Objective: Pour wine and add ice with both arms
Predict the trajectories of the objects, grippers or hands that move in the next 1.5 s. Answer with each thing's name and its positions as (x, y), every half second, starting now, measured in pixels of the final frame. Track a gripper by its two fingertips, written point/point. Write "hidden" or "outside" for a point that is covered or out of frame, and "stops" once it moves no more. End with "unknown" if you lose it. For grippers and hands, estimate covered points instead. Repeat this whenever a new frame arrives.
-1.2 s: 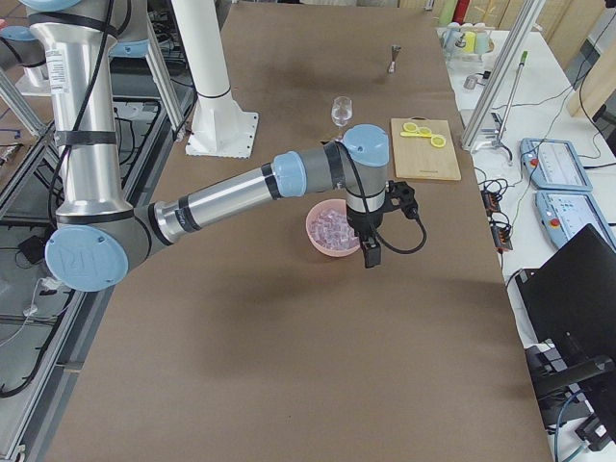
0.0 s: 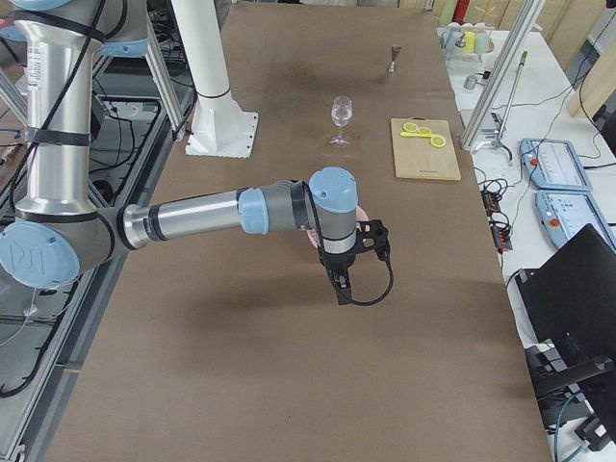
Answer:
robot's right gripper: (336, 270)/(343, 302) (334, 280)/(340, 312) (331, 282)/(337, 314) (328, 283)/(334, 316)

